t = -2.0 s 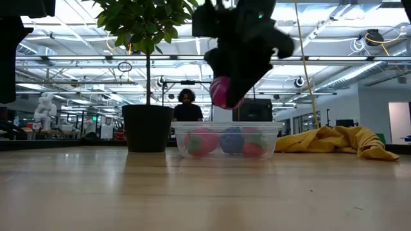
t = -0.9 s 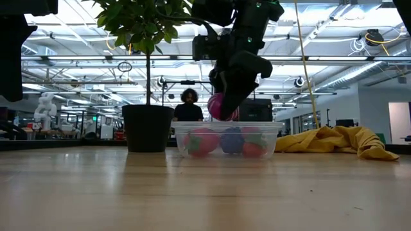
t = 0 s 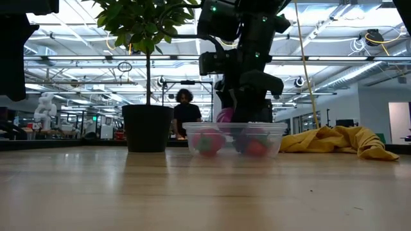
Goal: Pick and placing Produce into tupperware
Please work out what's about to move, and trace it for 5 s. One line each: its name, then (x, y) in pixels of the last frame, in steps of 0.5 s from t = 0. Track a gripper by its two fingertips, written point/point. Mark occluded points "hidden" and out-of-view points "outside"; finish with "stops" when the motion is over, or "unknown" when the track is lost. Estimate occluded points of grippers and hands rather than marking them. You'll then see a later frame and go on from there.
purple striped toy onion: (231, 121) (230, 121) (228, 121) (229, 125) (226, 134) (224, 141) stops
robot's right gripper: (231, 135)/(224, 131) (231, 135)/(224, 131) (226, 133)/(221, 130) (231, 135)/(220, 129) (225, 124)/(215, 119) (255, 58)/(247, 66) (338, 8)/(316, 34) outside/(394, 71) outside outside outside

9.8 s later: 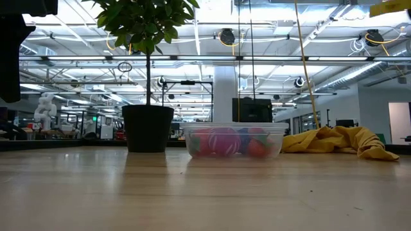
red toy pepper with green stem: hidden (407, 99) (286, 79) (255, 95) (256, 105) (258, 108) (260, 113) stops
robot's left gripper: outside/(10, 102) outside/(11, 102) outside/(11, 102) outside/(14, 101) outside/(20, 101) stops
robot's right gripper: outside outside (278, 75)/(270, 77) (249, 94)/(246, 95) (250, 106)/(247, 107) (254, 111)/(250, 111) (254, 111)/(251, 111) (257, 117)/(253, 116) stops

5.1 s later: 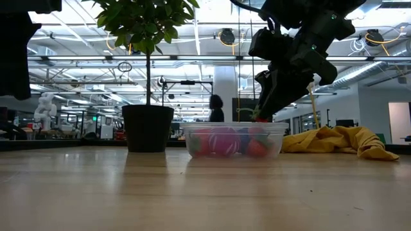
red toy pepper with green stem: (261, 116) (265, 132) (265, 144) stops
robot's left gripper: outside/(21, 100) (7, 94)/(28, 98) (22, 85)/(40, 90) outside outside (61, 51)/(61, 35) (76, 64)/(80, 51) (88, 73)/(96, 62) (110, 84)/(115, 73) (101, 62)/(91, 49) (100, 63)/(91, 50)
robot's right gripper: (258, 118)/(255, 117) (260, 118)/(254, 117) (253, 101)/(246, 102) outside/(268, 13) outside outside outside/(350, 3) (362, 13)/(345, 27) (364, 22)/(347, 36) (381, 8)/(355, 24) (368, 27)/(346, 38)

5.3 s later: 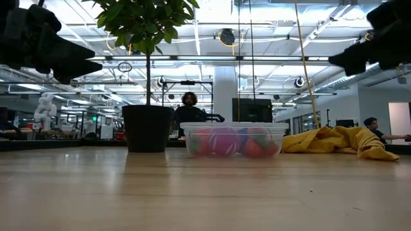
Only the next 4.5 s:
robot's left gripper: (102, 64)/(93, 52) (105, 74)/(99, 65) (107, 69)/(102, 60) (109, 74)/(103, 65) (111, 78)/(107, 66) stops
robot's right gripper: (347, 49)/(332, 57) (332, 68)/(320, 76) (332, 69)/(320, 77) (333, 68)/(320, 76) (333, 63)/(320, 71) (331, 34)/(319, 46) stops

